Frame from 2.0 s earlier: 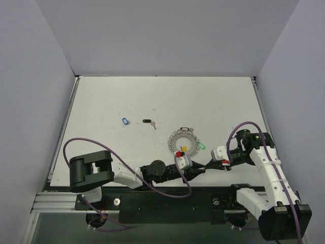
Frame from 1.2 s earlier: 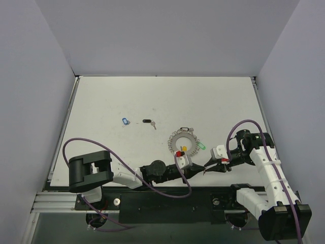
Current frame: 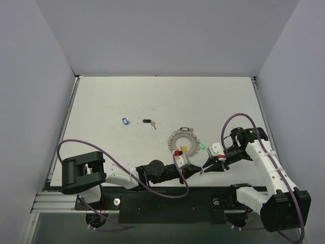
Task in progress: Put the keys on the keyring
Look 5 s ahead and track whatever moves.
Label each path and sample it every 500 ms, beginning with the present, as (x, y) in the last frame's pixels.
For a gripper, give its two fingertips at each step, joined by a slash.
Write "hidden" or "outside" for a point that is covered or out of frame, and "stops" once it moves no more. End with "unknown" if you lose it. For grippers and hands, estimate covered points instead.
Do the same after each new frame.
key with red tag: (202, 170) (202, 171) (203, 171) (203, 171) (204, 170) (218, 158) (225, 155) (232, 153) (226, 145) (225, 143) (225, 142)
robot's left gripper: (201, 169)/(201, 169) (202, 169)/(202, 169) (202, 169)/(202, 169) (202, 170)/(202, 170) (200, 165)/(204, 173) (177, 148)/(185, 159) (158, 152)/(166, 160) (150, 155)/(158, 162) (150, 155)/(159, 162) stops
robot's right gripper: (204, 171)/(203, 168) (204, 171)/(202, 168) (204, 170)/(203, 168) (203, 170)/(203, 168) (205, 169)/(204, 167) (220, 155)/(220, 154) (234, 155)/(236, 155) (231, 151)/(233, 150) (225, 139)/(226, 138) (224, 135)/(225, 135) (224, 136)/(226, 136)

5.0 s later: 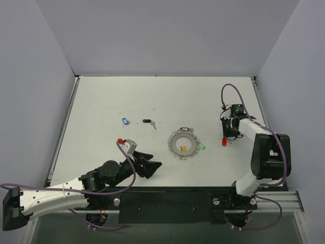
robot's left gripper: (153, 156)/(161, 163) (153, 156)/(161, 162) (153, 156)/(163, 163) (153, 146)/(165, 152) (153, 144)/(165, 146) (158, 150)/(170, 151) (162, 147)/(170, 147) (165, 154)/(170, 153) (171, 155)/(175, 154) (173, 155)/(175, 155) (175, 155)/(176, 155)
robot's right gripper: (224, 136)/(226, 136) (225, 134)/(227, 134) (226, 129)/(236, 130) (230, 130)/(242, 127) (220, 135)/(234, 131) (215, 141)/(228, 135) (214, 142)/(226, 137) (210, 148)/(219, 140) stops

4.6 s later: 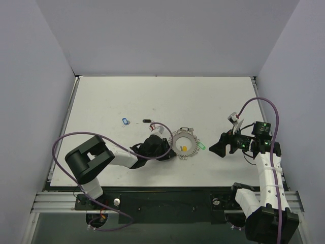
metal keyring disc with tagged keys: (183, 144) (184, 144) (184, 144) (183, 144) (179, 147) (177, 149) (177, 149) (177, 149) (177, 149) (177, 149) (175, 147)
robot's left gripper: (173, 155)/(175, 155) (175, 155)/(175, 155) (175, 155)/(175, 155) (177, 151)/(177, 151) (171, 157)/(171, 157) (161, 155)/(164, 155) (143, 141)/(153, 138) (163, 133)/(168, 132) (167, 136)/(171, 135) stops
robot's right gripper: (209, 148)/(219, 140) (210, 148)/(219, 140) (209, 150)/(218, 141) (204, 166)/(207, 151) (201, 172)/(200, 154) (205, 168)/(207, 151) (207, 164)/(212, 148) stops

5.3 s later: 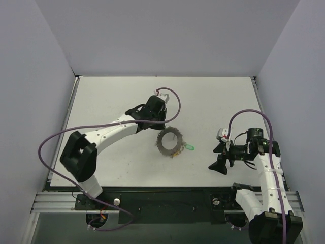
metal keyring disc with tagged keys: (170, 142) (167, 134) (174, 147) (179, 151) (179, 153) (178, 158) (180, 161) (185, 160) stops
robot's left gripper: (164, 127)/(164, 127) (168, 124)/(168, 124) (175, 137)/(175, 137) (179, 140)/(179, 140) (179, 146)/(179, 146) (179, 149)/(179, 149) (180, 150)/(180, 150) (186, 149)/(186, 149) (187, 151)/(187, 151) stops
robot's right gripper: (209, 167)/(213, 151) (210, 160)/(210, 142) (194, 148)/(199, 135) (188, 150)/(188, 142) (189, 151)/(188, 145) (195, 151)/(193, 147) (198, 162)/(195, 157) (191, 165)/(190, 160) (192, 157)/(191, 152) (192, 158)/(191, 153) (191, 158)/(189, 150)

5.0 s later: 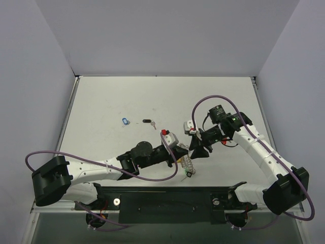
metal keyring disc with tagged keys: (186, 160) (186, 160) (186, 161) (189, 161) (198, 160) (200, 160) (199, 160) (199, 160) (198, 161) (191, 161) (192, 161)
robot's left gripper: (188, 152)/(188, 152) (188, 151)/(188, 151) (188, 152)/(188, 152) (184, 147)/(188, 153) (179, 145)/(184, 154) (191, 150)/(194, 159) (197, 152)/(199, 157) (201, 154)/(201, 155) (201, 154)/(201, 154) (193, 156)/(193, 156) (194, 154)/(194, 154)
robot's right gripper: (191, 158)/(189, 150) (189, 157)/(188, 153) (189, 156)/(188, 154) (192, 155)/(192, 154) (203, 155)/(202, 154) (205, 156)/(205, 154) (204, 156)/(204, 155) (204, 156)/(203, 154) (204, 157)/(204, 154) (207, 163)/(203, 150) (200, 160)/(196, 151)

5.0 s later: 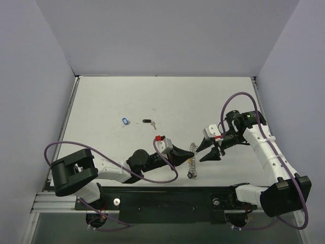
metal keyring disc with tagged keys: (192, 161) (193, 162) (195, 163) (198, 164) (200, 163) (200, 163) (197, 163) (192, 162) (193, 159) (192, 159) (194, 159)
robot's left gripper: (194, 154)/(194, 154) (194, 155)/(194, 155) (195, 156)/(195, 156) (186, 148)/(190, 158) (192, 151)/(195, 157) (200, 153)/(201, 157) (202, 157)/(202, 157) (194, 156)/(194, 156) (193, 152)/(193, 152) stops
robot's right gripper: (199, 160)/(196, 152) (198, 160)/(196, 155) (197, 158)/(197, 156) (202, 158)/(201, 157) (205, 157)/(205, 156) (205, 157)/(205, 156) (205, 158)/(205, 156) (207, 155)/(205, 143) (201, 159)/(198, 148) (199, 156)/(197, 150) (197, 155)/(195, 151)

